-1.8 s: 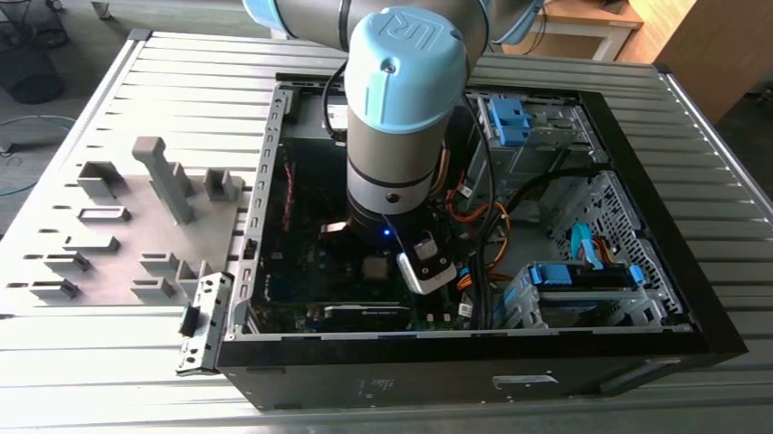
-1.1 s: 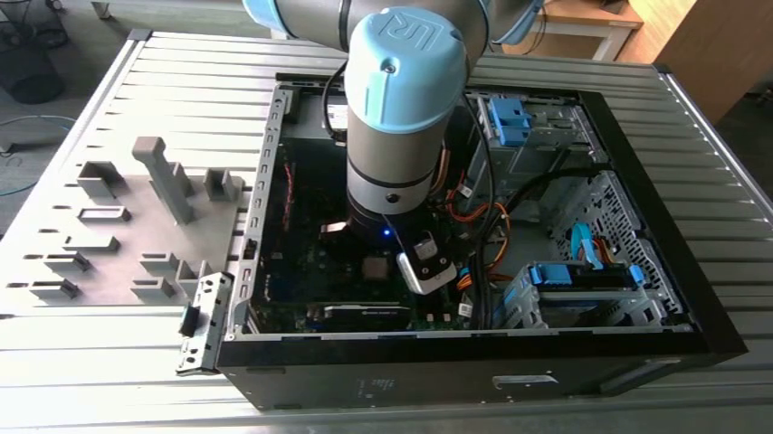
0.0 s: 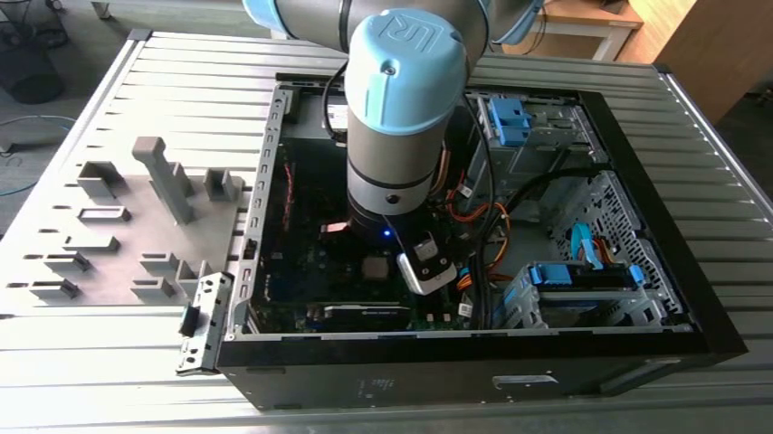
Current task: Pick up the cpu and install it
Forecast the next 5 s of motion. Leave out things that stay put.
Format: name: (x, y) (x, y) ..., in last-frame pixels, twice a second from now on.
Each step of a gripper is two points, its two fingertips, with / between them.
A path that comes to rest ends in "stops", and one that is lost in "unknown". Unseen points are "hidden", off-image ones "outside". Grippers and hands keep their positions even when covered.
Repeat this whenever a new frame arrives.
gripper: (400, 271)/(366, 272) (400, 270)/(366, 271) (400, 266)/(366, 267) (401, 262)/(366, 263) (401, 262)/(366, 263) (396, 263)/(372, 263) (388, 263)/(379, 263) (384, 263)/(384, 263) stops

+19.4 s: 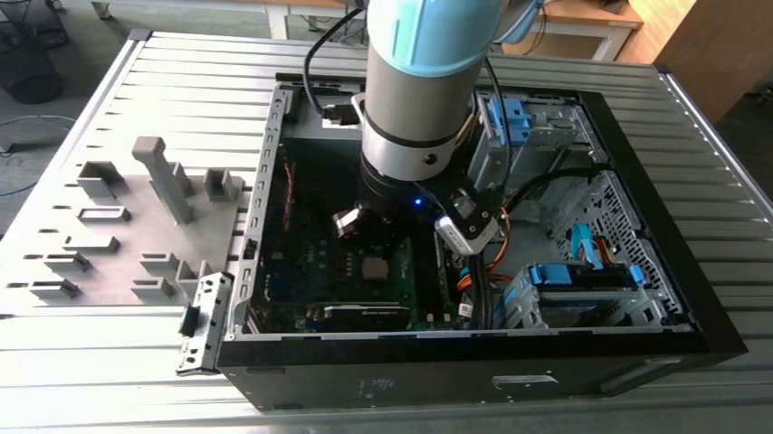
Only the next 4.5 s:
gripper: (392, 255)/(392, 255) (392, 255)/(391, 255) (392, 255)/(391, 255) (394, 255)/(394, 255) (398, 254)/(398, 254) (402, 254)/(402, 254) (405, 252)/(404, 253) (406, 248)/(405, 249) stops

